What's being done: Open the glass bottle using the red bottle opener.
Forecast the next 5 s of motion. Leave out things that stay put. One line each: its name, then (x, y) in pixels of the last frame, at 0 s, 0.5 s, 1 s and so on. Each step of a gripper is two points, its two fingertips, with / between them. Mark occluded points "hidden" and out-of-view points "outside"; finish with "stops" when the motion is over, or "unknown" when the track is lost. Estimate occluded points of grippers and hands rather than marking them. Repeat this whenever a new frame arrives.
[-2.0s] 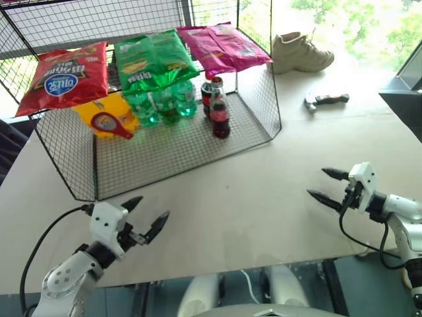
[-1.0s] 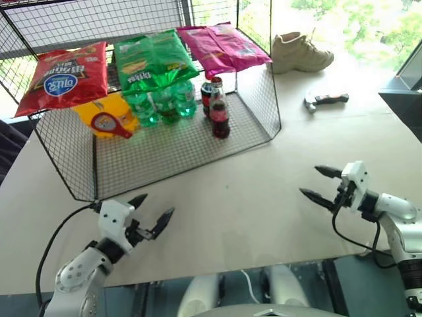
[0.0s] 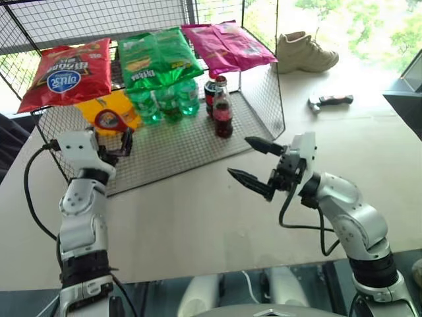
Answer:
red bottle opener: (113, 124) (113, 124) (115, 120) (191, 145) (220, 168) (226, 174) (222, 183) (252, 151) (271, 112) stops
left gripper: (93, 127)/(129, 127) (109, 122)/(117, 121) (119, 119)/(122, 116) (193, 146)/(196, 143) (222, 170)/(226, 168) (230, 175)/(233, 174) (230, 167)/(233, 171) (208, 141)/(224, 152) (201, 112)/(225, 125) (211, 101)/(234, 114) (212, 98)/(235, 107)
right gripper: (244, 139)/(227, 169) (244, 137)/(226, 167) (243, 138)/(225, 168) (239, 146)/(223, 170) (222, 183)/(217, 205) (228, 189)/(226, 199) (226, 197)/(224, 204) (254, 164)/(251, 168) (273, 123)/(267, 127) stops

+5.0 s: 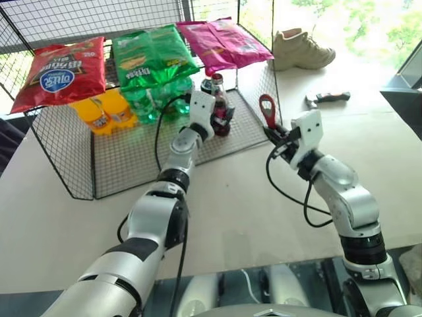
red bottle opener: (268, 112) (269, 112) (280, 102) (280, 99) (280, 98) (280, 98) (274, 102) (245, 123) (228, 134) (222, 134) (222, 135)
glass cola bottle: (220, 109) (222, 110) (216, 145) (218, 156) (218, 158) stops
red metal bottle cap: (217, 77) (218, 79) (214, 116) (216, 128) (216, 131) (217, 131) (216, 130) (217, 132) (215, 134) (212, 135) (212, 135)
left gripper: (212, 98)/(235, 107) (214, 99)/(237, 108) (210, 135)/(232, 150) (212, 139)/(236, 160) (218, 126)/(241, 149) (219, 126)/(246, 148) (225, 128)/(242, 143) (227, 129)/(241, 142) (225, 129)/(239, 140) stops
right gripper: (270, 123)/(264, 127) (271, 123)/(264, 127) (282, 114)/(274, 118) (281, 111)/(273, 115) (281, 110)/(273, 114) (281, 111)/(273, 114) (276, 114)/(269, 117) (250, 122)/(247, 130) (236, 127)/(236, 135) (229, 127)/(229, 134) (228, 127)/(230, 135)

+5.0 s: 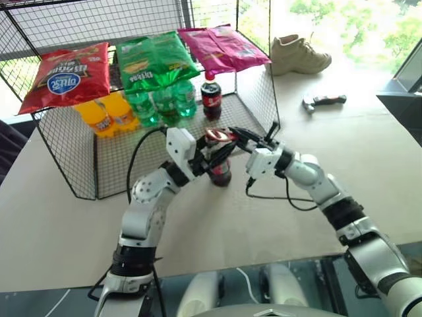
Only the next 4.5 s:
red bottle opener: (222, 135) (220, 131) (226, 130) (228, 128) (239, 113) (247, 100) (242, 109) (243, 118) (253, 115) (270, 153)
glass cola bottle: (217, 159) (218, 158) (222, 158) (224, 157) (228, 157) (225, 159) (221, 160) stops
red metal bottle cap: (212, 135) (212, 134) (217, 133) (220, 132) (230, 129) (276, 242) hidden hidden hidden hidden
left gripper: (222, 129)/(237, 140) (222, 128)/(237, 138) (226, 128)/(241, 138) (229, 127)/(244, 137) (235, 125)/(249, 137) (235, 127)/(247, 139) (228, 131)/(243, 145) (220, 136)/(245, 157) (218, 141)/(242, 161) (201, 172)/(220, 195)
right gripper: (228, 127)/(230, 135) (226, 118)/(229, 127) (231, 116)/(234, 124) (232, 113)/(235, 120) (243, 94)/(246, 101) (253, 82)/(255, 90) (249, 104)/(247, 111) (249, 125)/(241, 129) (257, 124)/(249, 127) (272, 162)/(266, 166)

